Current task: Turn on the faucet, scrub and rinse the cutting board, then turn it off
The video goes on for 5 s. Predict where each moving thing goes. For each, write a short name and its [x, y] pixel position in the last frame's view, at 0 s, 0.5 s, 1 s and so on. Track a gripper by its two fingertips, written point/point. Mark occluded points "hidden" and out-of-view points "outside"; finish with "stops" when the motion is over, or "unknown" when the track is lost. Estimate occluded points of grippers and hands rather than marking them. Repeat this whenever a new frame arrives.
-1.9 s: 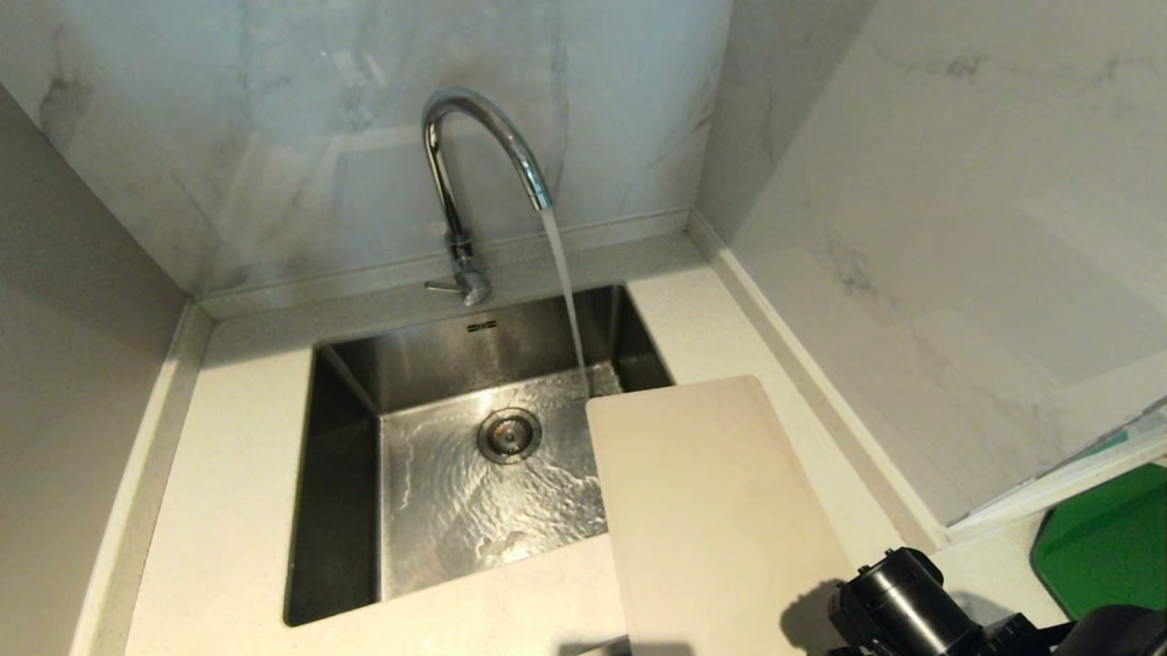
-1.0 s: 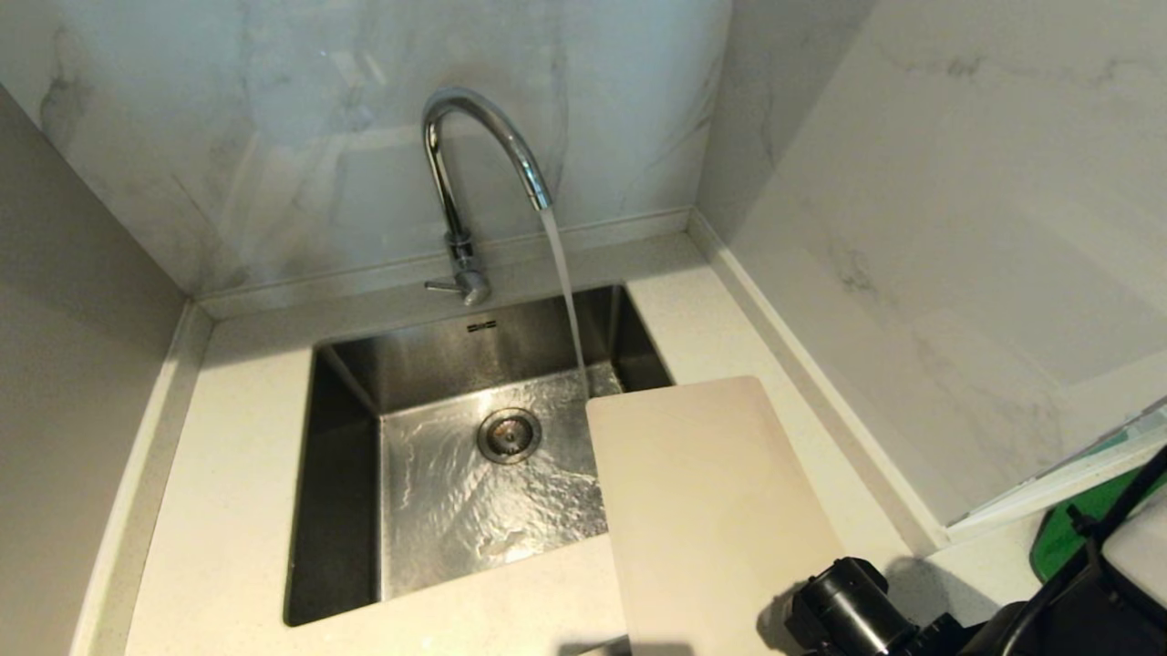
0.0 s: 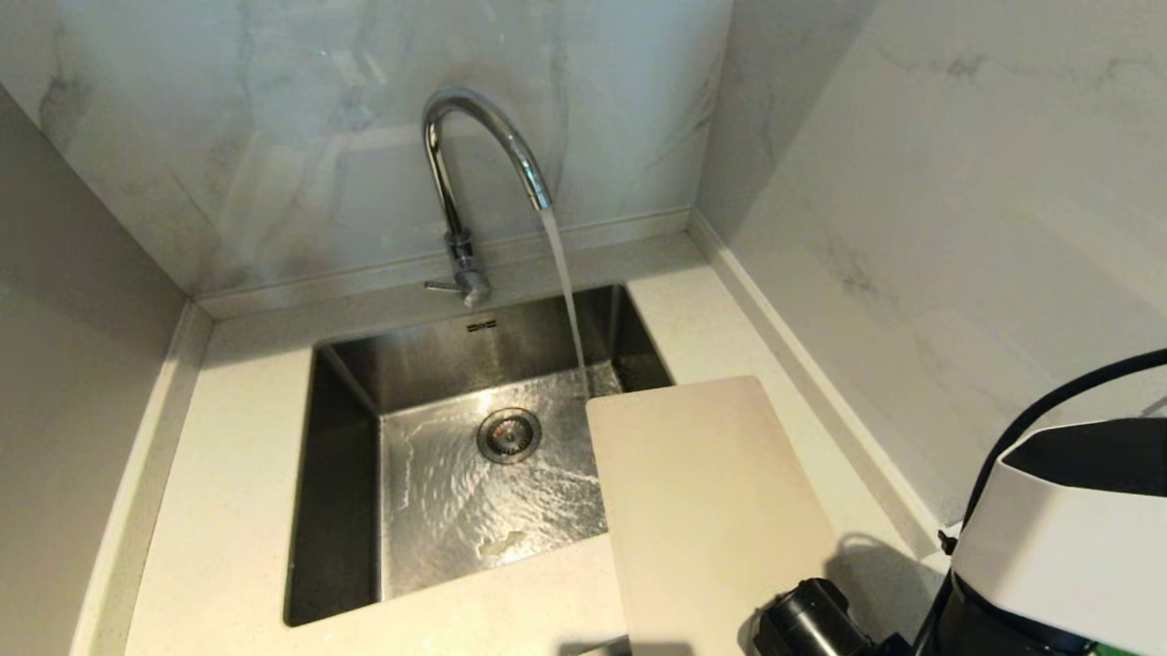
beige cutting board: [715, 532] [715, 532] [715, 532] [724, 543] [733, 554] [739, 549] [749, 536] [755, 519] [768, 502] [783, 493] [799, 471]
robot's right gripper: outside outside outside outside outside outside outside [818, 653]/[812, 635] [836, 593]/[830, 579] [842, 559]/[837, 548] [847, 528]/[843, 518]

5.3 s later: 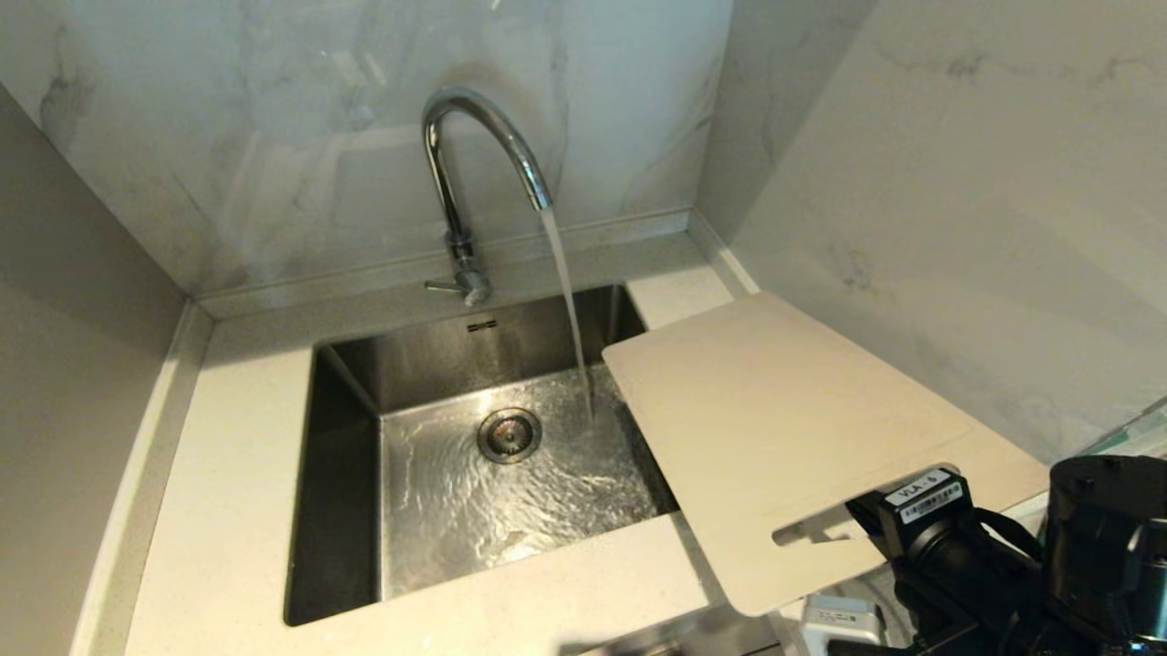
beige cutting board: [811, 450] [830, 436] [830, 470] [809, 494] [770, 521] [722, 567] [671, 591] [653, 583] [660, 540] [663, 516] [650, 505]
robot's right gripper: [853, 504]/[850, 493] [882, 496]/[879, 484] [898, 527]/[895, 516] [891, 542]/[887, 530] [876, 578]/[871, 567] [846, 614]/[839, 603] [804, 650]/[797, 640] [780, 616]/[770, 610] [783, 542]/[773, 538] [775, 505]/[765, 501] [751, 496]/[741, 492]

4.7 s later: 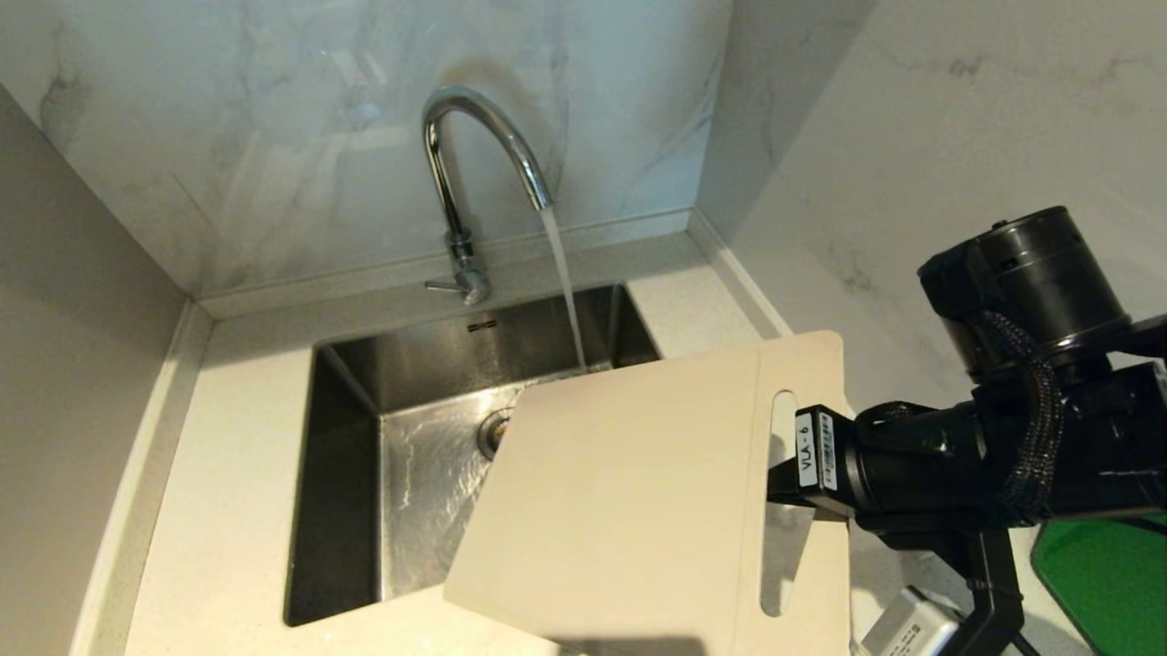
beige cutting board: [664, 505] [638, 505] [613, 505] [590, 503] [598, 482] [602, 457] [583, 419] [563, 384] [554, 384] stops
robot's right gripper: [764, 494]/[754, 490] [746, 489]/[737, 484] [717, 481]/[709, 477] [699, 477]/[691, 474] [684, 460]/[677, 457] [690, 438]/[681, 435] [669, 396]/[661, 393] [649, 369]/[642, 366] [637, 368]/[631, 365] stops

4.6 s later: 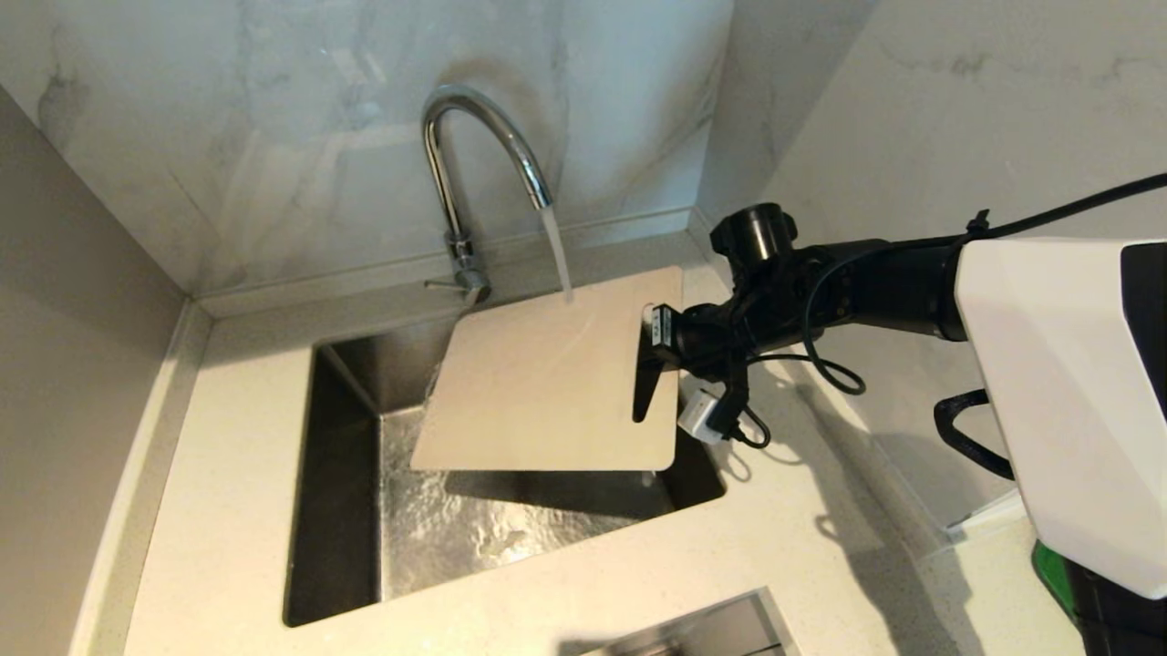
beige cutting board: [554, 379] [552, 376] [549, 372] [542, 382] [542, 387] [534, 406] [525, 427] [522, 416] [526, 425] [529, 432] [533, 432]
robot's right gripper: [636, 365]/[630, 362] [635, 367]/[629, 364] [628, 358]/[622, 354] [619, 367]/[614, 364] [620, 373]/[614, 370] [605, 392]/[599, 389] [610, 405]/[604, 402] [626, 395]/[620, 392] [642, 395]/[635, 391] [646, 404]/[640, 400] [651, 407]/[644, 402]

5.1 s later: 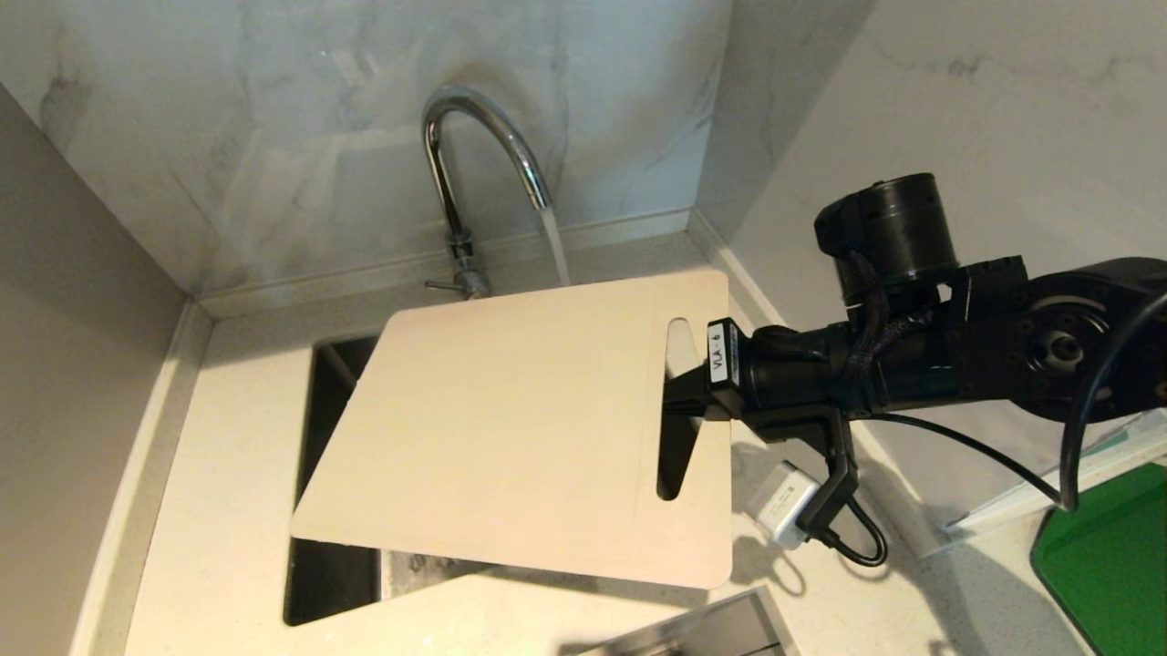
beige cutting board: [534, 432] [534, 435] [524, 454] [513, 474] [512, 477] [514, 479] [517, 482] [526, 479] [536, 473] [543, 470] [545, 468]
yellow and green sponge: hidden hidden hidden [385, 357] [437, 367] [474, 369] [493, 364] [497, 376] [495, 395] [466, 410] [408, 414]
robot's left gripper: outside outside [129, 337]/[130, 335] [376, 346]/[379, 345] [448, 350]/[451, 349] [484, 357]/[486, 356] [504, 351]/[507, 350] [510, 364]/[513, 363] [516, 390]/[519, 389] [463, 408]/[465, 407] [402, 417]/[404, 416]
robot's right gripper: [652, 406]/[646, 402] [653, 409]/[647, 404] [650, 416]/[643, 411] [635, 444]/[628, 440] [638, 445]/[631, 440] [641, 446]/[635, 442] [644, 447]/[637, 443] [651, 446]/[644, 441] [652, 444]/[646, 440] [651, 436]/[646, 432] [652, 434]/[647, 430]

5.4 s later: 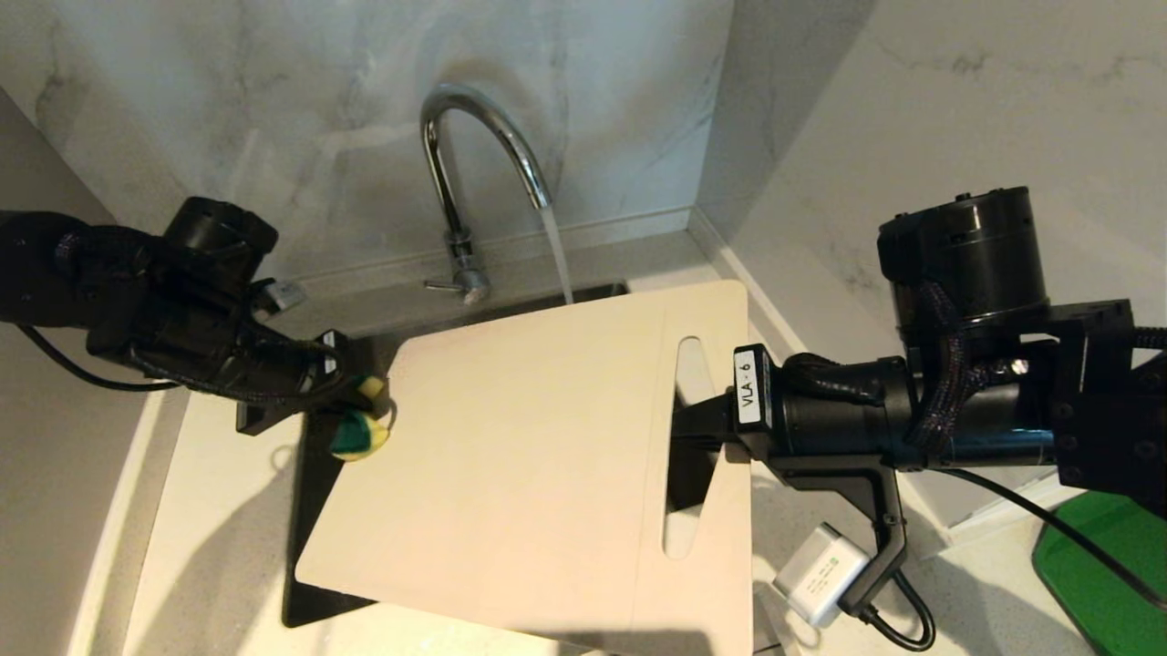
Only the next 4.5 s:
yellow and green sponge: [363, 419] [399, 373] [393, 382] [384, 395] [356, 389] [409, 416] [470, 468] [438, 491] [367, 500] [297, 506]
robot's left gripper: [360, 416]/[362, 415] [403, 371]/[405, 369] [459, 369]/[461, 368] [407, 394]/[409, 393] [351, 387]/[353, 386] [421, 403]/[423, 402] [490, 467]/[493, 466] [447, 486]/[450, 486] [366, 491]/[369, 490] [291, 504]/[294, 503]

